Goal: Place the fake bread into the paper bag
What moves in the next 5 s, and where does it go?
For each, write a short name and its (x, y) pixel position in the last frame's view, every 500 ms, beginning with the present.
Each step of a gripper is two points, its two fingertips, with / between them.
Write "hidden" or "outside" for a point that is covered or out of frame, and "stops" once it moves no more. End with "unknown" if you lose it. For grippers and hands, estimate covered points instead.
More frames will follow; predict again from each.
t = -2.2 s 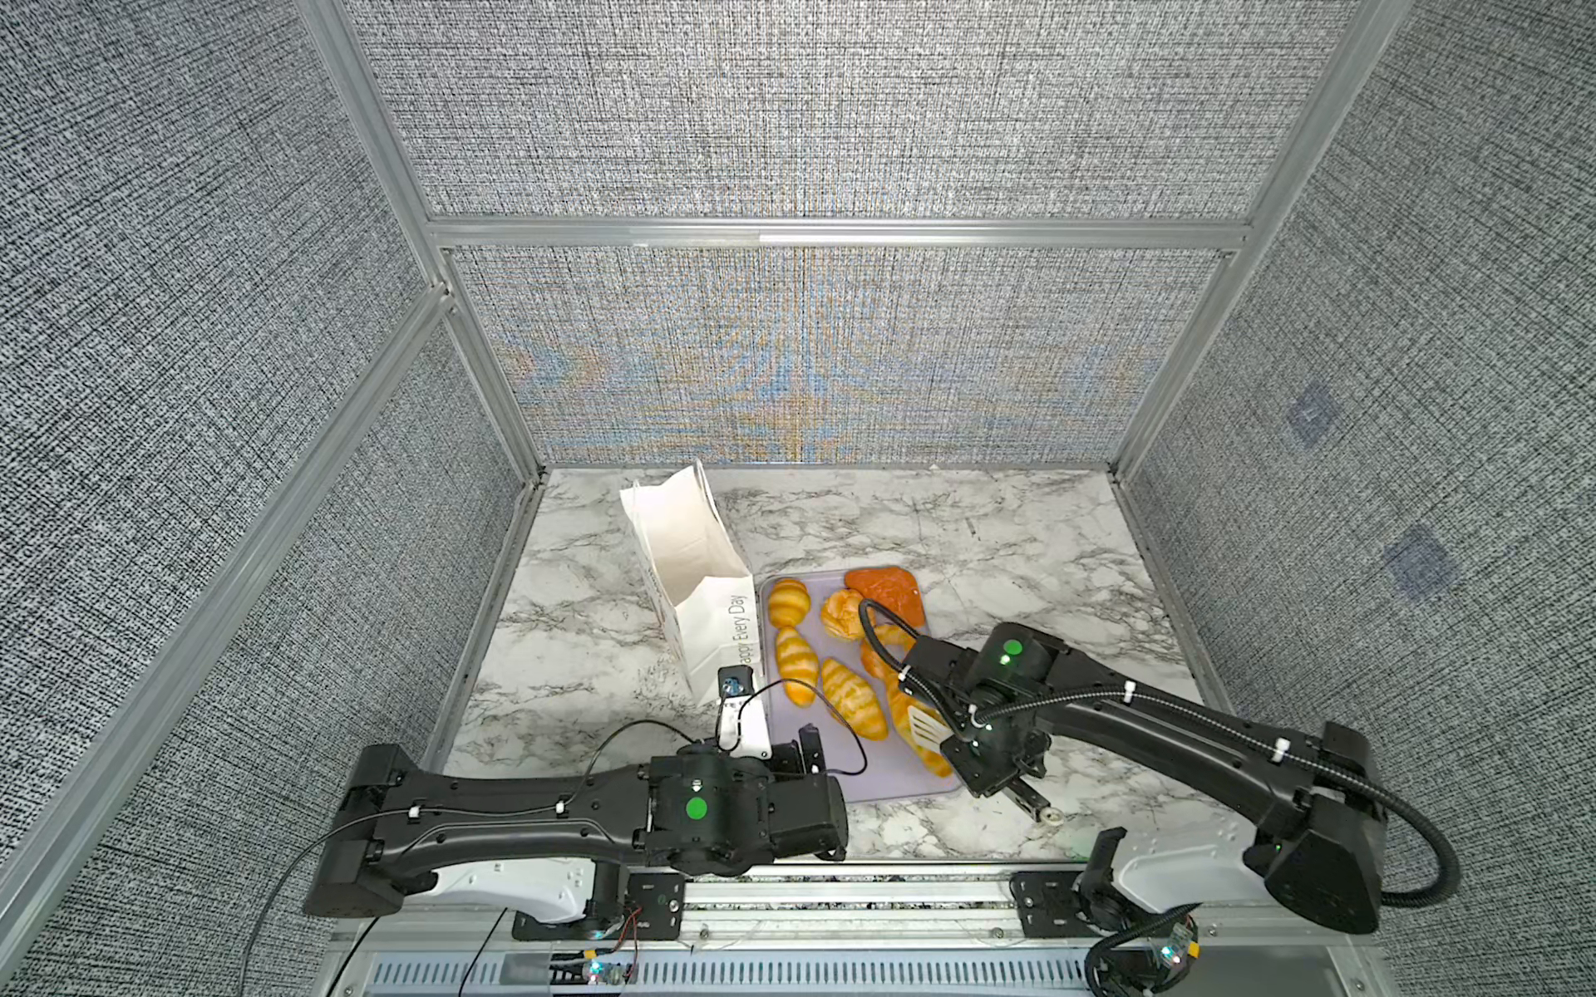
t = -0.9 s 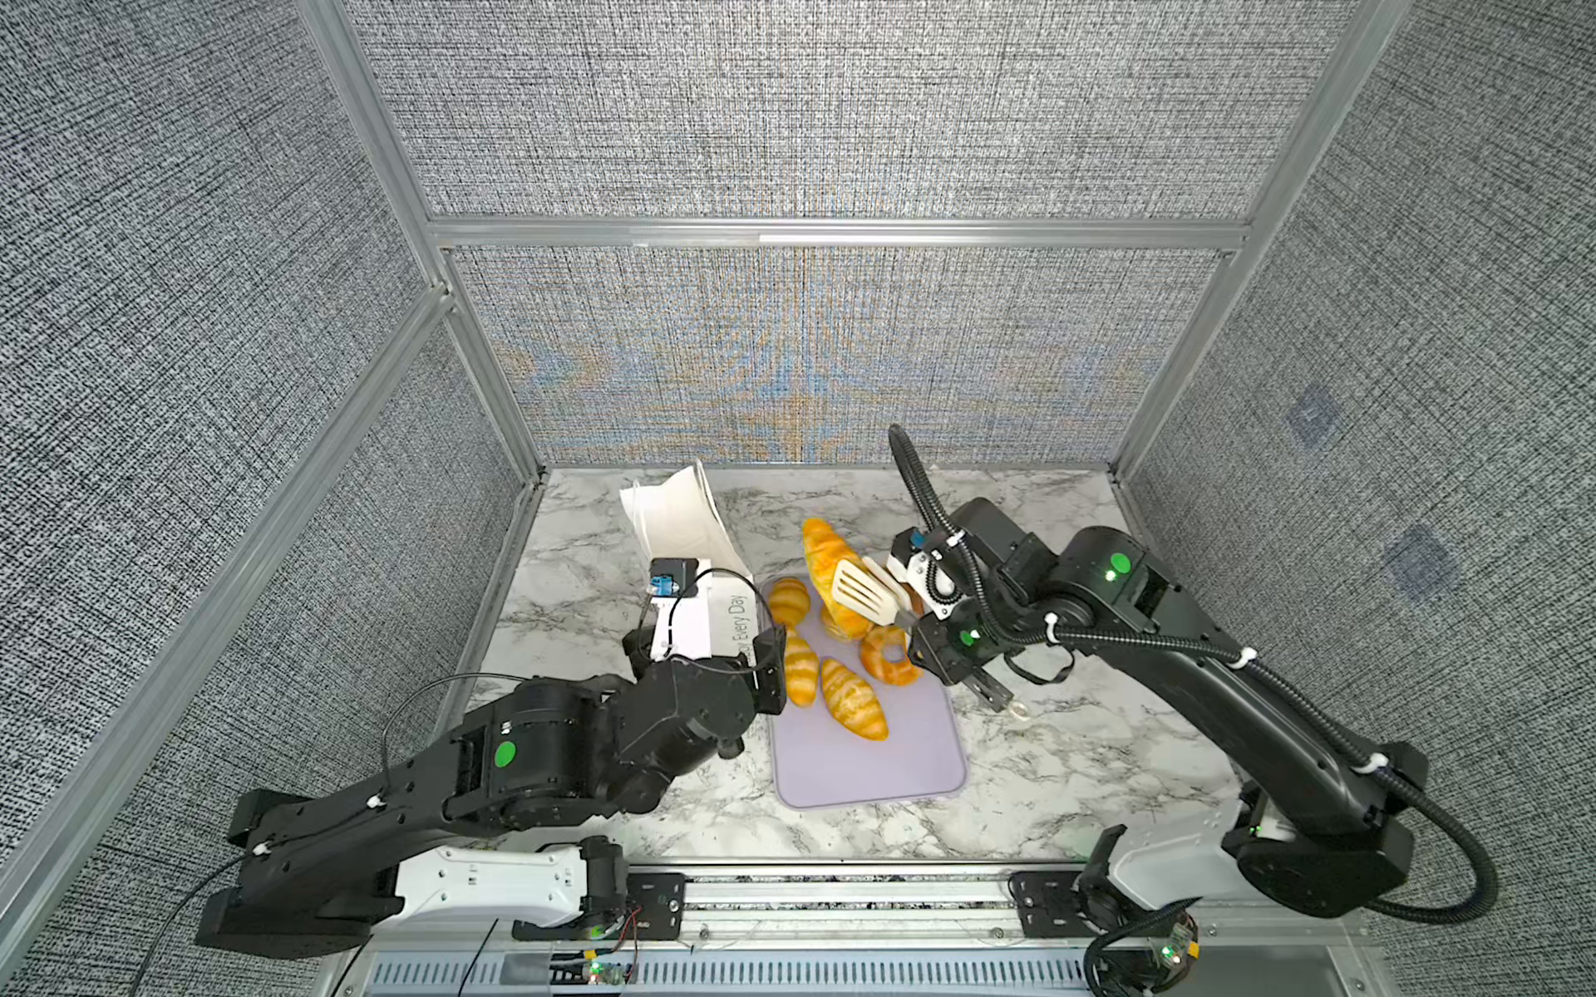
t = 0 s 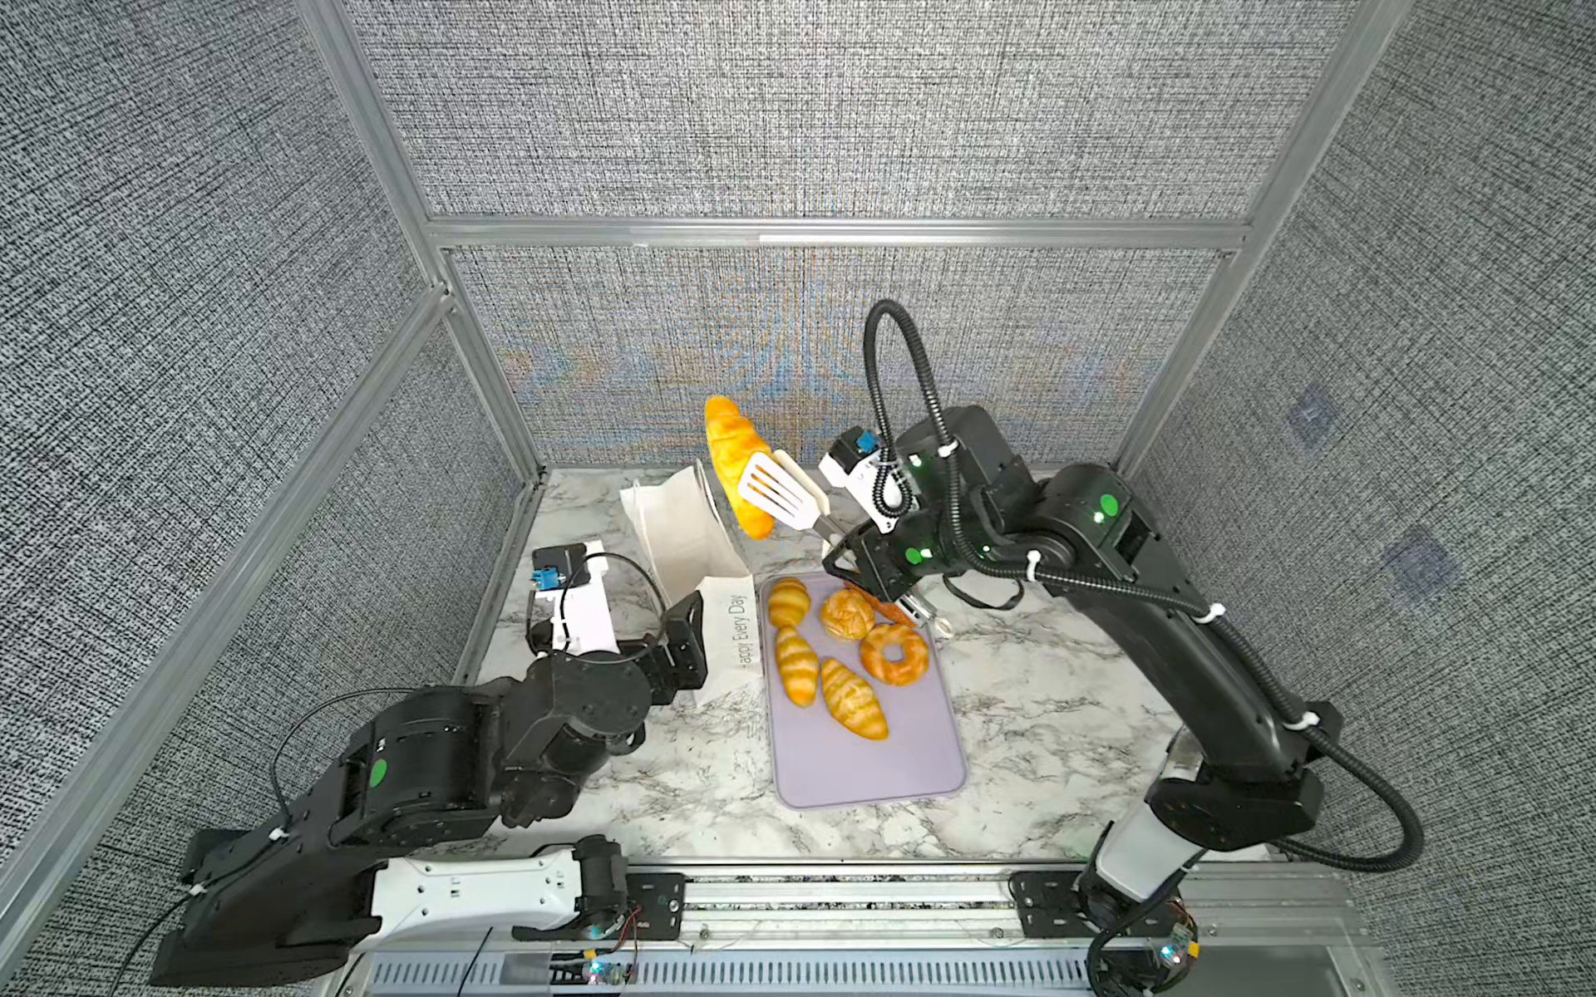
large golden croissant: (738, 466) (681, 484) (684, 502) (690, 514) (691, 537) (683, 568) hidden (683, 568) stops
left gripper: (549, 613)/(693, 596) (549, 621)/(693, 601) (550, 622)/(693, 602) (557, 624)/(699, 604) (573, 623)/(713, 603) (607, 612)/(742, 602) (655, 598)/(778, 603) (678, 605)/(788, 613) (690, 638)/(793, 650) (701, 670)/(801, 680) (701, 671)/(801, 681)
right gripper: (746, 474)/(775, 454) (691, 489)/(718, 469) (691, 506)/(718, 486) (689, 521)/(724, 497) (685, 525)/(734, 496) (703, 521)/(756, 490) (772, 553)/(824, 522) (841, 639)/(894, 611) (854, 702)/(904, 672) (843, 718)/(888, 683) (839, 711)/(880, 680)

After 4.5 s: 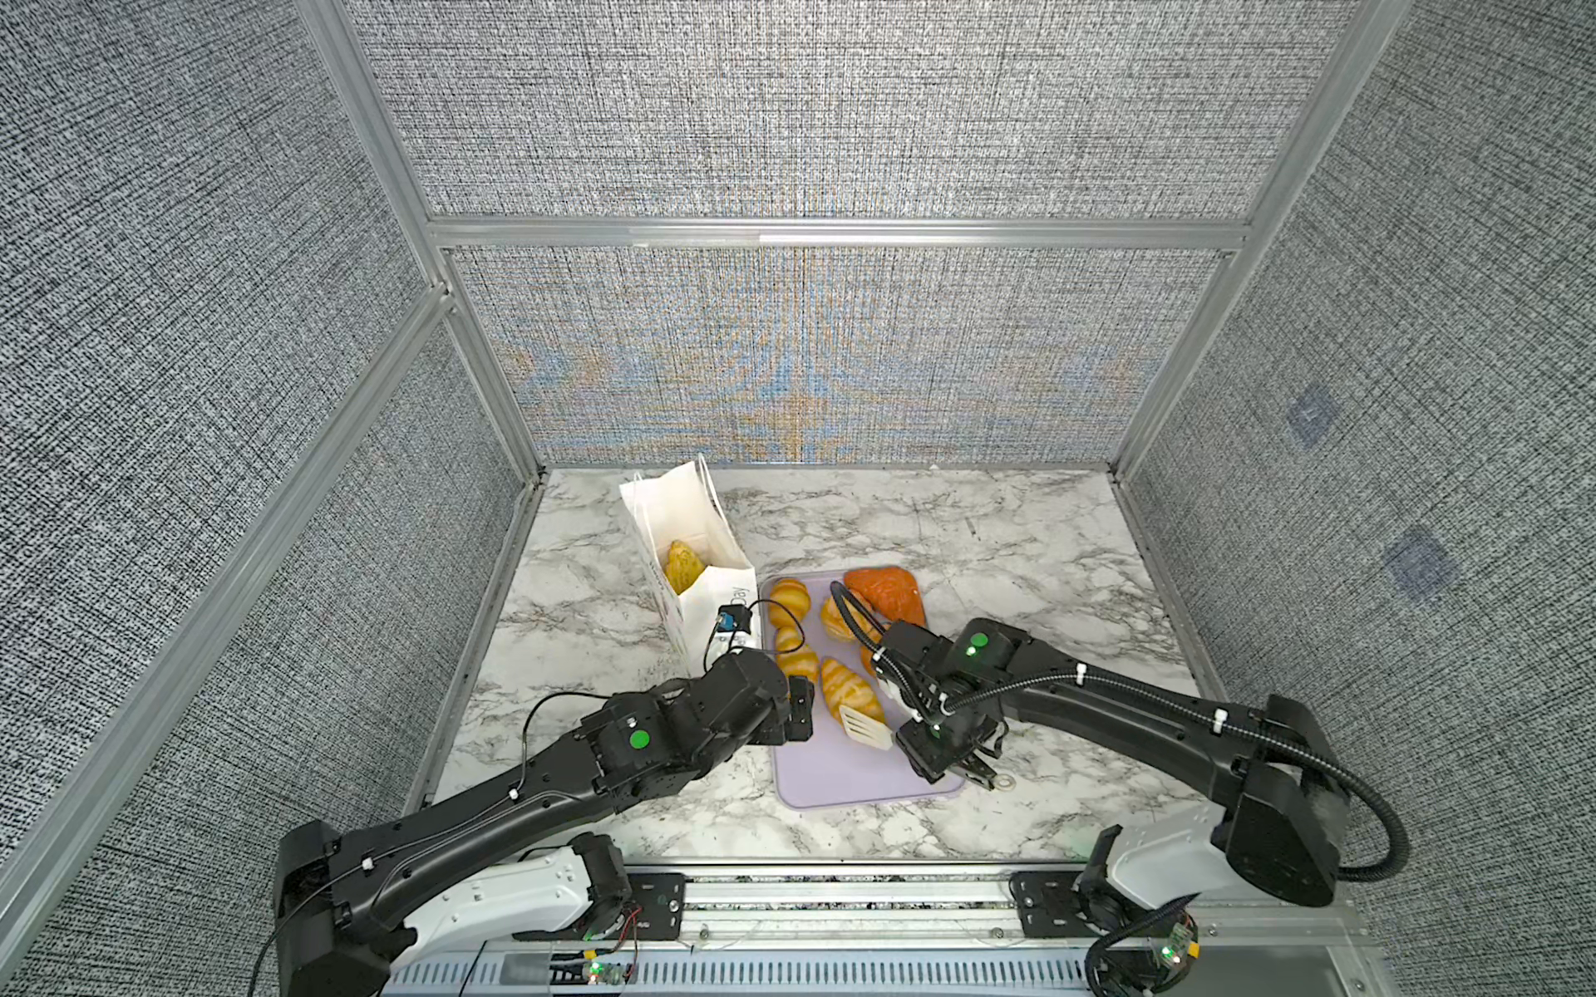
striped golden croissant: (853, 700) (853, 699) (853, 697) (853, 695) (855, 700) (863, 675) (848, 631) (832, 588) (808, 543) (767, 503) (713, 494)
left gripper: (701, 670)/(801, 680) (701, 671)/(801, 681) (701, 672)/(801, 682) (701, 673)/(801, 683) (698, 665)/(798, 675) (696, 653)/(798, 663) (693, 634)/(801, 645) (683, 613)/(797, 625) (645, 593)/(771, 598) (591, 593)/(729, 584) (553, 613)/(694, 593)
right gripper: (843, 718)/(888, 683) (839, 711)/(880, 680) (835, 705)/(871, 676) (830, 698)/(863, 673) (833, 695)/(860, 675) (843, 668)/(870, 648) (828, 625)/(857, 605) (812, 580)/(844, 561) (792, 535)/(828, 517) (755, 498)/(792, 479) (701, 489)/(738, 466)

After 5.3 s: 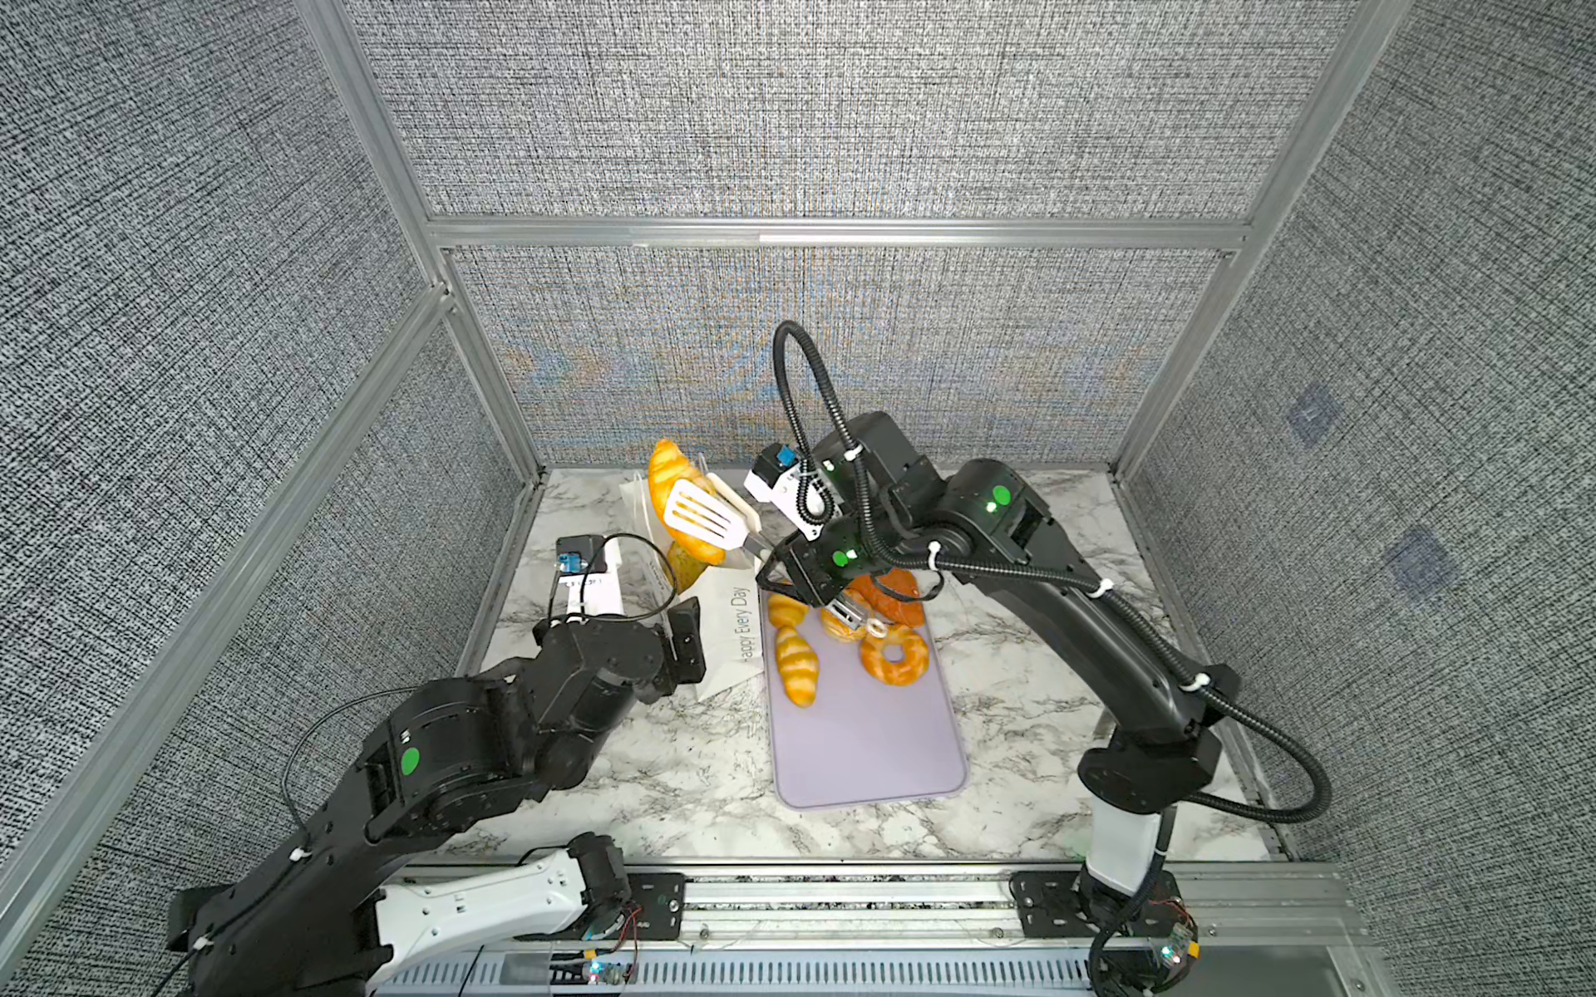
striped golden croissant: (686, 501) (693, 503) (686, 538) hidden hidden hidden hidden hidden hidden hidden hidden
left gripper: (551, 621)/(691, 601) (549, 623)/(688, 606) (568, 622)/(704, 608) (583, 621)/(716, 611) (631, 608)/(755, 611) (667, 605)/(788, 614) (685, 619)/(801, 628) (686, 648)/(798, 653) (674, 676)/(782, 676) stops
right gripper: (671, 496)/(708, 474) (678, 496)/(713, 476) (671, 504)/(717, 483) (664, 509)/(721, 489) (696, 506)/(752, 478) (770, 524)/(823, 496) (828, 578)/(882, 554) (819, 645)/(869, 617) (787, 675)/(831, 636) (781, 673)/(819, 636) (786, 672)/(817, 642)

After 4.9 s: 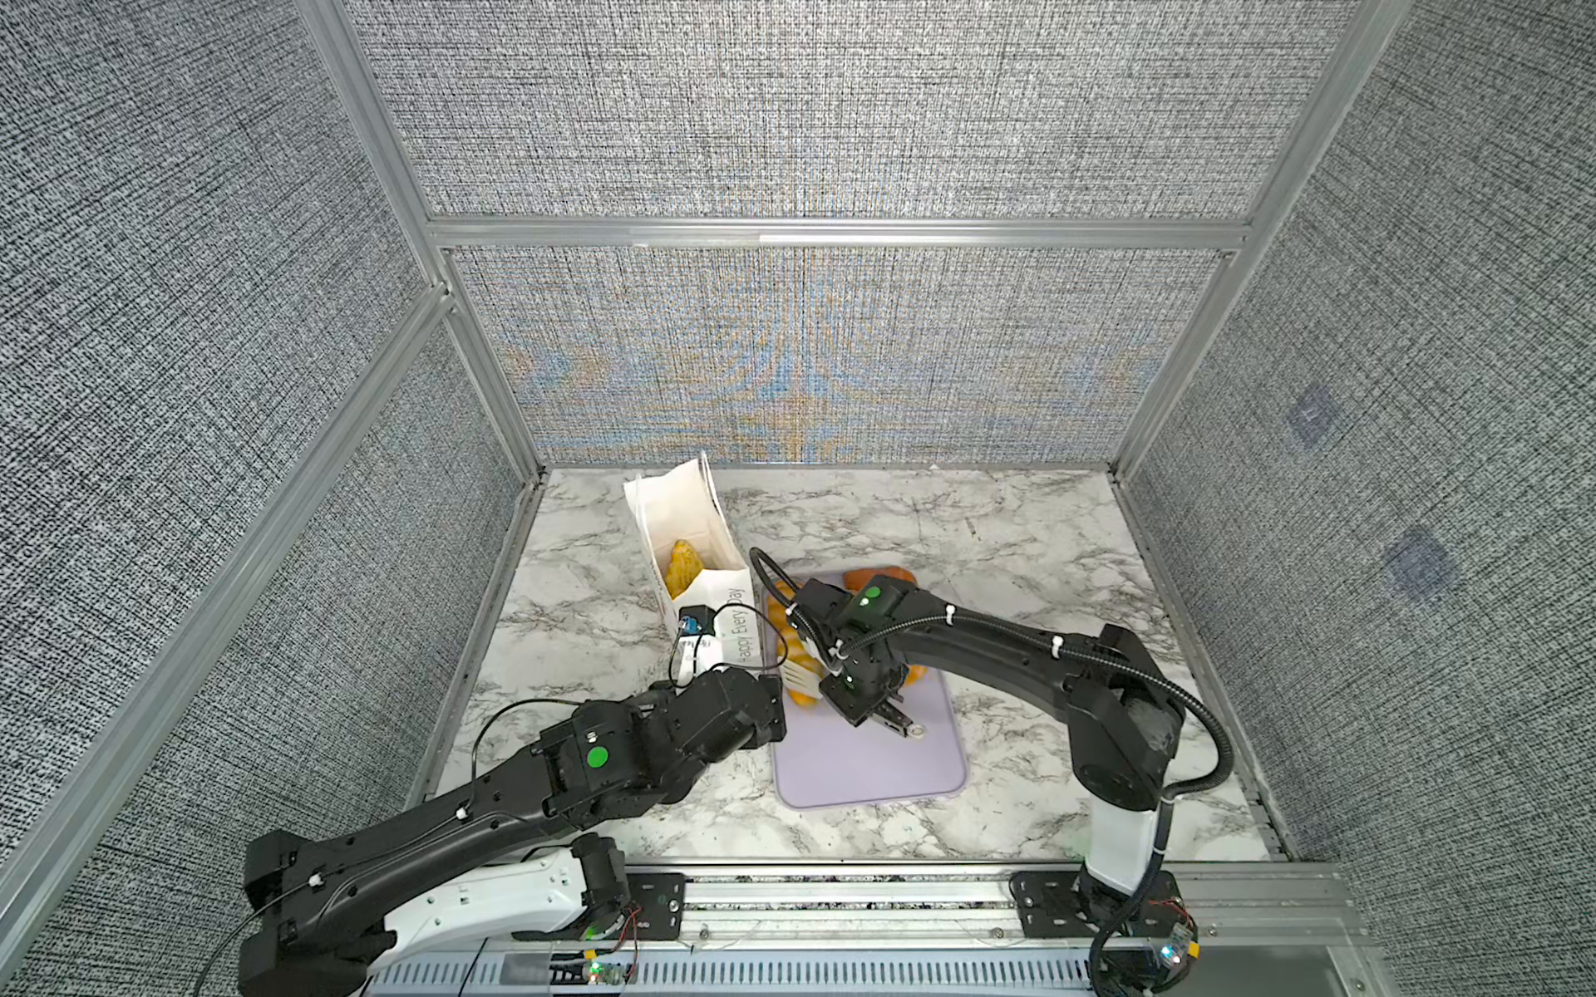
striped oblong bread roll: (803, 668) (835, 677) (845, 680) (842, 680) (835, 684) (830, 690) (830, 676) (832, 635) (816, 586) (799, 540) (760, 497)
left gripper: (663, 683)/(773, 678) (669, 681)/(777, 678) (675, 680)/(780, 678) (678, 680)/(784, 680) (675, 682)/(782, 680) (677, 681)/(782, 680) (682, 675)/(789, 679) (689, 659)/(800, 671) (670, 642)/(788, 648) (636, 614)/(764, 615) (592, 612)/(728, 598)
right gripper: (783, 670)/(813, 641) (807, 684)/(843, 648) (815, 684)/(853, 648) (814, 687)/(847, 653) (811, 686)/(840, 659) (809, 684)/(833, 662) (812, 664)/(834, 646) (812, 622)/(840, 605) (798, 573)/(828, 558) (785, 525)/(815, 508) (747, 484)/(777, 465)

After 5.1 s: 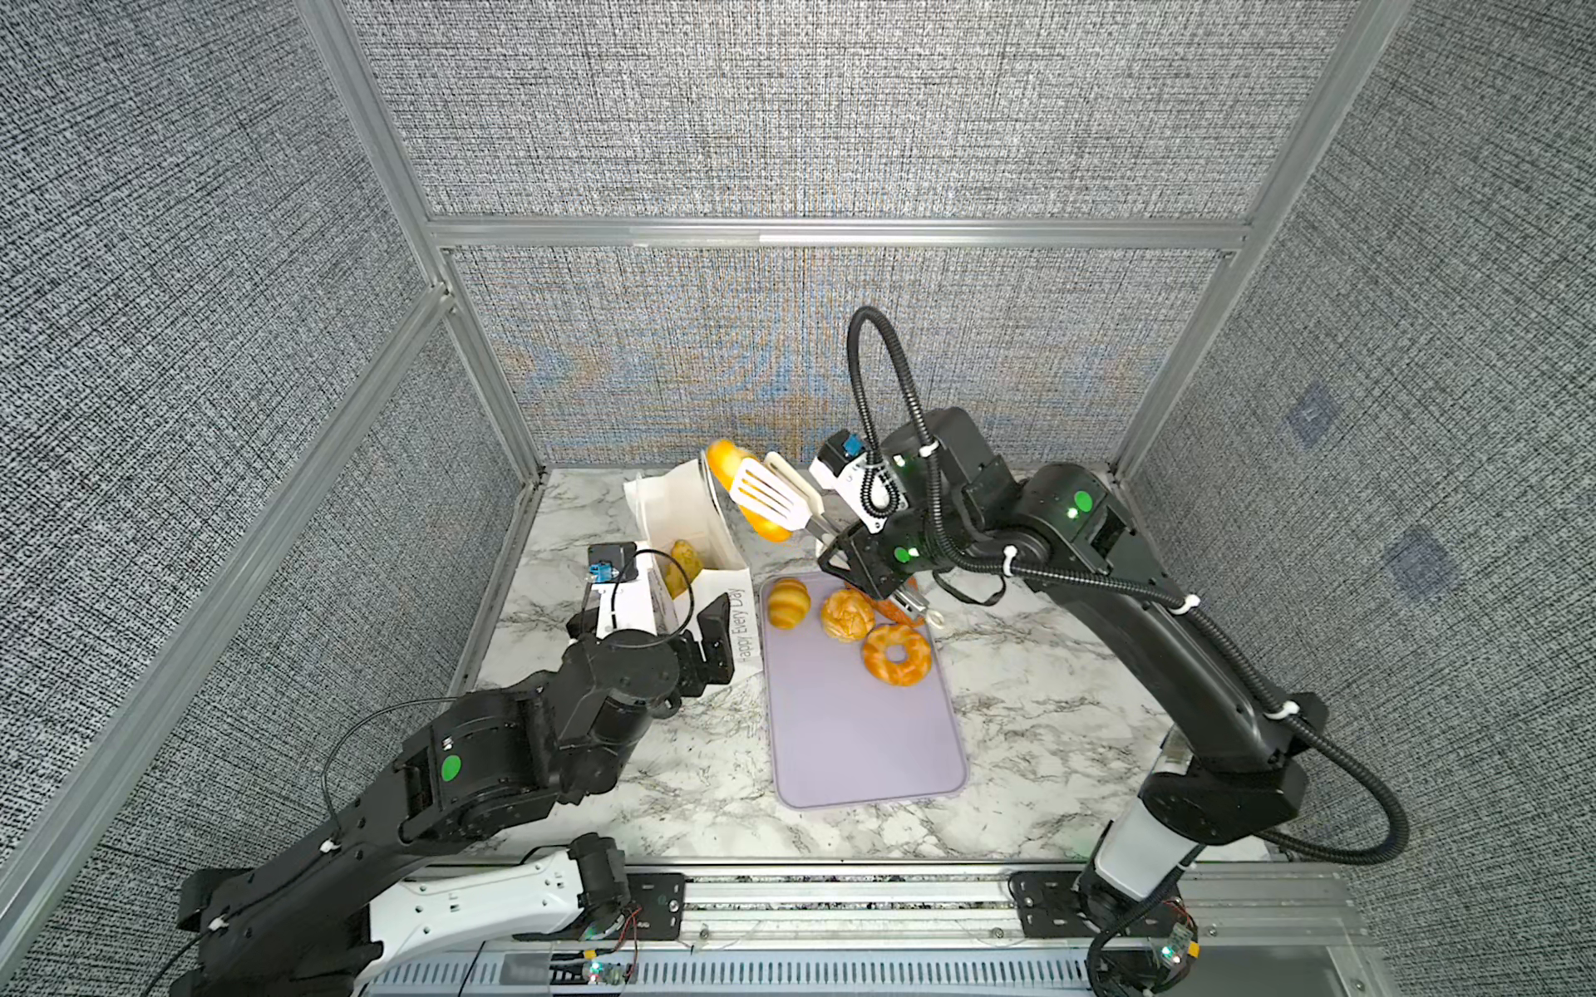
striped oblong bread roll: (751, 489) (690, 499) (684, 509) (691, 514) (697, 538) (701, 578) hidden hidden hidden hidden hidden
left gripper: (583, 613)/(721, 596) (568, 626)/(707, 604) (557, 633)/(696, 608) (568, 630)/(704, 608) (593, 619)/(726, 605) (628, 603)/(759, 605) (676, 591)/(802, 610) (705, 595)/(824, 619) (730, 617)/(839, 640) (754, 636)/(856, 661) (763, 645)/(863, 668)
right gripper: (738, 476)/(768, 456) (678, 484)/(710, 467) (671, 494)/(704, 476) (675, 497)/(712, 479) (671, 507)/(721, 486) (686, 508)/(737, 484) (749, 528)/(796, 506) (825, 557)/(872, 537) (891, 605)/(936, 594) (900, 628)/(947, 611) (900, 633)/(942, 616)

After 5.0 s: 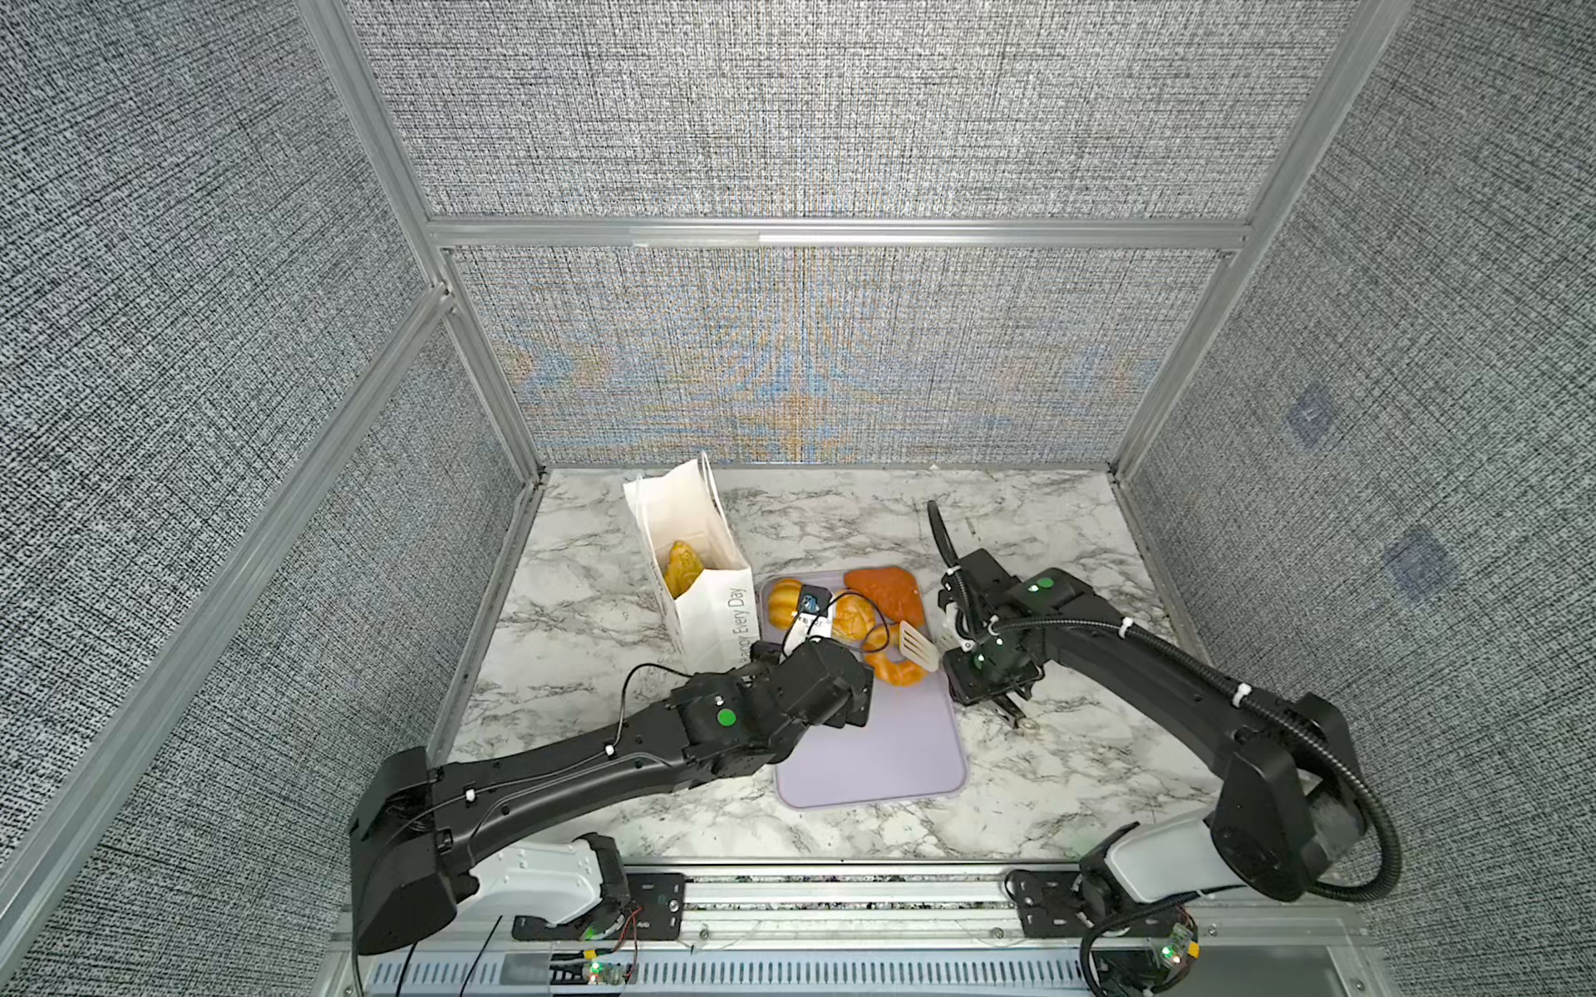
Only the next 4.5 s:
right gripper: (900, 633)/(943, 616) (895, 638)/(930, 621) (880, 648)/(910, 631) (878, 646)/(908, 628) (874, 644)/(902, 626) (873, 643)/(899, 626) (872, 643)/(897, 626) (869, 641)/(892, 626) (870, 636)/(892, 621) (873, 626)/(895, 611)

